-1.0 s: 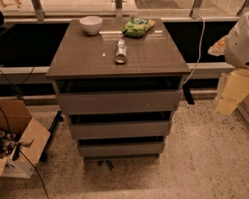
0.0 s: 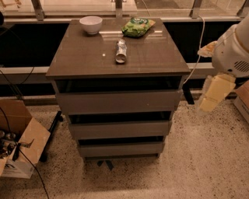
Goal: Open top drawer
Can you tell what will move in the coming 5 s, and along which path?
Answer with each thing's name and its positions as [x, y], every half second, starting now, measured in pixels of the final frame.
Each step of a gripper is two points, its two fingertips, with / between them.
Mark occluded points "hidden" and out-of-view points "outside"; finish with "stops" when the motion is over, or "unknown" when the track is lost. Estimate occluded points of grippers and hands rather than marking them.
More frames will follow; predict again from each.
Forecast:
robot gripper with yellow fingers: [198, 52]/[200, 112] [193, 55]/[194, 112] [180, 65]/[177, 117] [176, 68]/[171, 117] [173, 71]/[165, 118] [166, 75]/[157, 116] [165, 80]/[156, 116] [165, 83]/[155, 117] [166, 86]/[155, 116] [161, 90]/[153, 113] [156, 99]/[154, 109]

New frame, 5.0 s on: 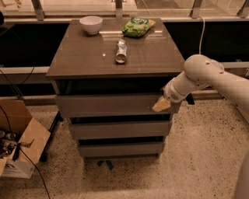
gray top drawer: [119, 94] [119, 98] [119, 101] [119, 102] [119, 102] [119, 102] [120, 104] [120, 107] [120, 110] [120, 112] [120, 114]
robot gripper with yellow fingers: [156, 99]/[154, 109] [158, 101]/[157, 108] [164, 101]/[159, 119] [169, 100]/[160, 130] [167, 99]/[160, 130] [165, 99]/[160, 131] [164, 103]/[161, 129] [164, 109]/[163, 126] [164, 115]/[165, 123] [166, 119]/[167, 127] [168, 122]/[169, 131]

